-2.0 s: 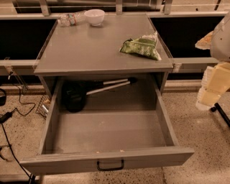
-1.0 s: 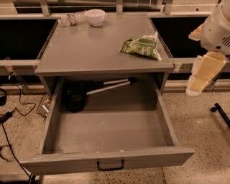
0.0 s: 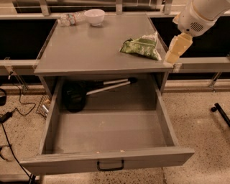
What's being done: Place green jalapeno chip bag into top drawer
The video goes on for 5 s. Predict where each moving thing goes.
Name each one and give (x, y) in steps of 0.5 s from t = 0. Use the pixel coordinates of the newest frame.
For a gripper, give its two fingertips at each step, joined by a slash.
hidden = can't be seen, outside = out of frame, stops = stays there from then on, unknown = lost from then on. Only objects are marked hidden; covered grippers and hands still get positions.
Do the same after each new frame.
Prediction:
robot gripper with yellow fingers: (167, 65)/(173, 21) (166, 64)/(172, 21) (159, 62)/(166, 20) (151, 59)/(160, 20) (143, 57)/(153, 21) (138, 57)/(147, 21) (133, 57)/(140, 22) (133, 58)/(138, 27) (132, 60)/(136, 33) (132, 54)/(133, 40) (133, 50)/(133, 43)

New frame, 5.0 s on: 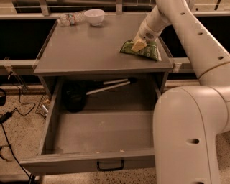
green jalapeno chip bag: (142, 48) (144, 48) (146, 49) (149, 50) (154, 55) (152, 65) (151, 69) (147, 81) (140, 90) (133, 98) (126, 106)
robot gripper with yellow fingers: (133, 50)/(133, 43) (135, 49)/(135, 43) (137, 48)/(137, 42) (140, 49)/(140, 43) (145, 52)/(146, 46) (143, 62)/(143, 56) (142, 65)/(142, 59) (138, 78)/(138, 71) (132, 88)/(132, 81) (125, 96)/(125, 89) (118, 104)/(118, 97)

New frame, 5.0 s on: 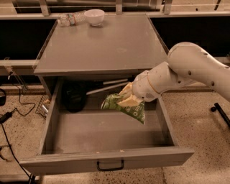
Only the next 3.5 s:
green jalapeno chip bag: (126, 106) (125, 109) (124, 112) (122, 119) (120, 127) (120, 131) stops
robot gripper with yellow fingers: (118, 104)/(118, 97) (118, 107)/(118, 100) (117, 111)/(117, 104) (115, 118)/(115, 111) (114, 125)/(113, 119) (112, 130)/(111, 124) (111, 132)/(110, 125) (111, 133)/(110, 124)

